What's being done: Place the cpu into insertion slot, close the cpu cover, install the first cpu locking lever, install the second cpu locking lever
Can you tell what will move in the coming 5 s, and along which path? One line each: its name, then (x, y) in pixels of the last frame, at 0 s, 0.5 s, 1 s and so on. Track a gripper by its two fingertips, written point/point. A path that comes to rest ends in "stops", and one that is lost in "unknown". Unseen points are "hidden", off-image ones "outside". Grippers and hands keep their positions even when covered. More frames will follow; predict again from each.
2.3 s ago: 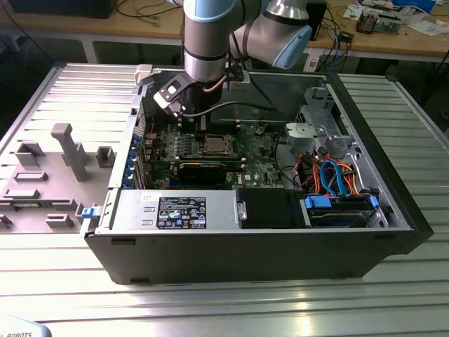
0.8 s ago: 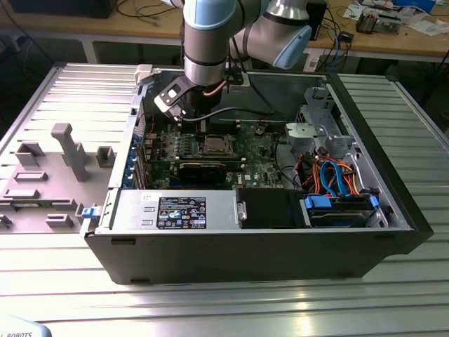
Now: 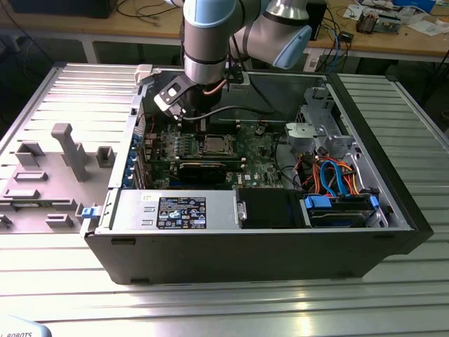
gripper: (200, 139)/(200, 139) (200, 138)/(200, 138) (204, 138)/(204, 138) (211, 139)/(211, 138) (213, 139)/(213, 139) (213, 139)/(213, 139) (213, 139)/(213, 139) (213, 137)/(213, 137) stops

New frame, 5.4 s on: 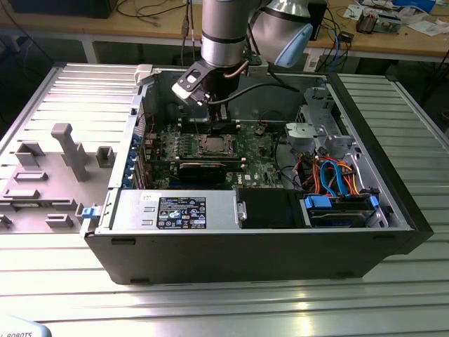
gripper: (215, 134)/(215, 134) (215, 134)/(215, 133) (216, 133)/(216, 133) (216, 133)/(216, 133) (211, 133)/(211, 133) (204, 133)/(204, 133) stops

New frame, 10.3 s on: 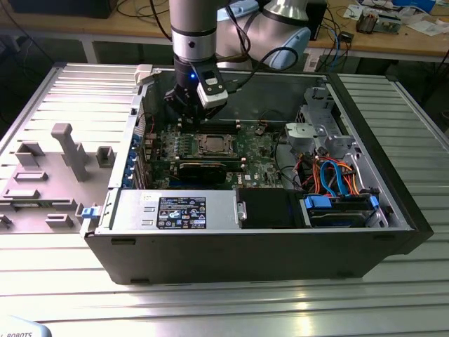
gripper: (198, 131)/(198, 131) (196, 131)/(196, 131) (191, 131)/(191, 131) (189, 130)/(189, 129) (189, 126)/(189, 126) (189, 125)/(189, 125) (189, 124)/(189, 124) (189, 123)/(189, 123) (189, 122)/(189, 122) (192, 121)/(192, 121) (196, 122)/(195, 122)

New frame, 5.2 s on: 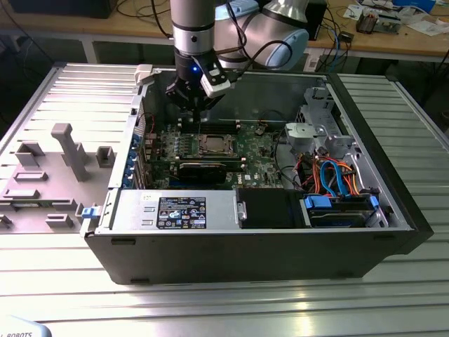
metal cpu locking lever: (200, 125) (203, 126) (205, 126) (206, 126) (206, 127) (207, 127) (208, 127) (209, 127) stops
gripper: (197, 122)/(196, 122) (199, 123)/(199, 123) (201, 123)/(201, 123) (203, 124)/(203, 124) (205, 124)/(204, 124) (206, 125)/(205, 125) (208, 125)/(208, 125) (210, 124)/(209, 124) (210, 124)/(210, 124) (212, 124)/(212, 124) (214, 125)/(214, 125)

